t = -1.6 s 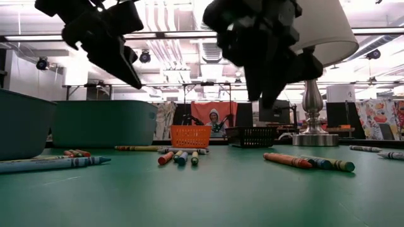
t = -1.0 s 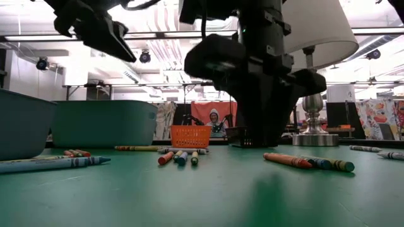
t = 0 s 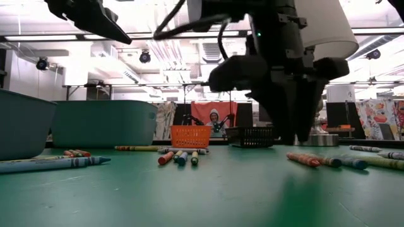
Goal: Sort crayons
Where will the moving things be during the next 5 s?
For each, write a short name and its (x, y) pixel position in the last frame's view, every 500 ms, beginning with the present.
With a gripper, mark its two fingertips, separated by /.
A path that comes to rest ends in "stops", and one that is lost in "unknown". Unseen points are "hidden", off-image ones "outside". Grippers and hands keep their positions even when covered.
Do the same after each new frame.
red-orange crayon: (304, 160) (309, 159) (300, 144) (233, 71) (170, 4) (169, 11) (169, 9) (155, 59) hidden hidden hidden
yellow crayon: (319, 160) (331, 159) (342, 159) (344, 159) stops
blue crayon: (343, 161) (355, 161) (366, 161) (370, 161) (374, 161) stops
green crayon: (381, 163) (388, 161) (393, 159) stops
robot's left gripper: (130, 41)/(128, 40) (132, 45)/(129, 44) (141, 37)/(137, 33) (146, 19)/(143, 12) (158, 27)/(151, 14) (180, 27)/(177, 14) (188, 26)/(187, 26) (167, 65)/(167, 65) (132, 96)/(132, 96) (106, 112)/(106, 112) (105, 111)/(105, 111)
robot's right gripper: (293, 144)/(304, 142) (288, 167)/(297, 164) (277, 155)/(277, 155) (206, 62)/(206, 62) outside outside (170, 5)/(170, 7) (181, 33)/(185, 39) (188, 71)/(194, 74) (186, 62)/(191, 66) (171, 51)/(175, 57)

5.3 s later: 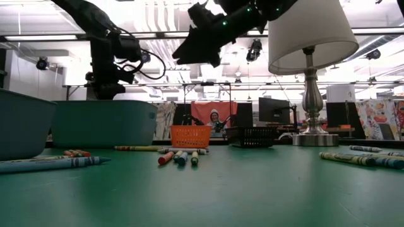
gray crayon: (366, 149) (366, 149) (366, 149) (366, 149) (365, 149) (337, 133) (269, 95) (201, 56) (131, 33) (64, 38) (30, 55)
robot's left gripper: (105, 111)/(106, 112) (126, 99)/(128, 99) (160, 48)/(161, 46) (166, 48)/(167, 46) (171, 50)/(171, 49) (176, 44)/(177, 42) (177, 25)/(178, 21) outside outside outside outside
robot's right gripper: (174, 57)/(177, 62) (207, 84)/(211, 89) (302, 101)/(305, 103) (361, 121)/(362, 120) (363, 147)/(373, 145) (360, 155)/(361, 155) (288, 114)/(288, 114) (198, 19)/(198, 19) (123, 27)/(124, 27) (64, 35)/(64, 36) (25, 55)/(25, 55)

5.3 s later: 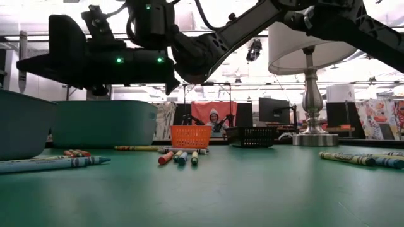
robot's left gripper: outside outside outside (145, 3)/outside (150, 59)/(148, 56) (148, 96)/(145, 95) (156, 118)/(154, 117) (149, 129)/(147, 129) (156, 129)/(154, 130) (155, 136)/(153, 136) (149, 143)/(147, 143)
robot's right gripper: (24, 60)/(25, 60) (19, 57)/(32, 64) (70, 56)/(77, 63) (221, 90)/(216, 98) (248, 88)/(244, 92) (213, 68)/(214, 68) (207, 67)/(210, 66) (208, 69)/(211, 70) (209, 72)/(212, 73) (209, 86)/(212, 85) (207, 83)/(211, 82)

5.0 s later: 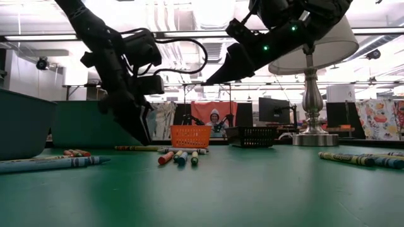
yellow crayon: (143, 148) (143, 148) (143, 148) (143, 148) (143, 148) (142, 146) (143, 120) (156, 42) (167, 12) (173, 14) hidden
robot's left gripper: (149, 143)/(147, 143) (150, 143)/(148, 144) (149, 144)/(148, 145) (146, 147)/(145, 147) (140, 152)/(139, 153) (139, 153)/(139, 153) (144, 125)/(144, 125) (162, 31)/(162, 31) (164, 12)/(164, 12) (175, 17)/(175, 17) (175, 18)/(175, 15)
robot's right gripper: (207, 83)/(211, 82) (207, 82)/(211, 82) (207, 82)/(210, 82) (207, 81)/(210, 82) (207, 81)/(210, 82) (207, 81)/(210, 82) (207, 81)/(210, 82) (194, 57)/(197, 61) (185, 8)/(189, 17) outside/(177, 5) (172, 11)/(172, 12)

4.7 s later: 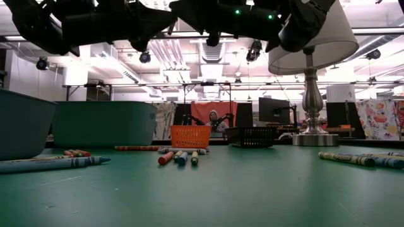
robot's left gripper: (175, 16)/(175, 16) (174, 27)/(174, 21) (160, 56)/(166, 54) (160, 70)/(165, 71) (149, 84)/(153, 85) (149, 92)/(147, 88) (157, 84)/(154, 79) (151, 91)/(148, 86) (152, 90)/(149, 85) (156, 86)/(151, 84) (157, 84)/(152, 83)
robot's right gripper: (171, 6)/(172, 9) (188, 41)/(188, 41) (247, 115)/(248, 115) (239, 114)/(245, 113) (232, 102)/(238, 102) (230, 102)/(237, 101) (216, 89)/(221, 90) (253, 85)/(256, 90) (291, 97)/(299, 103) (266, 99)/(279, 107) (312, 106)/(323, 107)

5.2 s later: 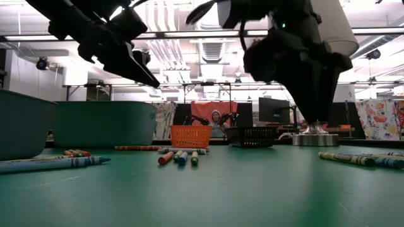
yellow crayon: (347, 159) (347, 159) (347, 159) (343, 159) (340, 160) (342, 160) (343, 160) (351, 158) (316, 136) (261, 109) (233, 97)
robot's left gripper: (157, 84)/(152, 82) (159, 82)/(154, 80) (159, 82)/(155, 78) (160, 81)/(156, 78) (161, 81)/(157, 78) (161, 80)/(158, 77) (162, 79)/(159, 76) (162, 79)/(159, 76) (162, 79)/(159, 76) (170, 64)/(167, 61) (173, 53)/(173, 52)
robot's right gripper: (316, 123)/(325, 122) (322, 150)/(328, 146) (314, 164)/(319, 160) (308, 164)/(309, 163) (286, 144)/(287, 144) (307, 138)/(310, 137) (321, 160)/(327, 156) (317, 172)/(319, 170) (297, 147)/(297, 147) (242, 83)/(242, 83) (240, 113)/(240, 113)

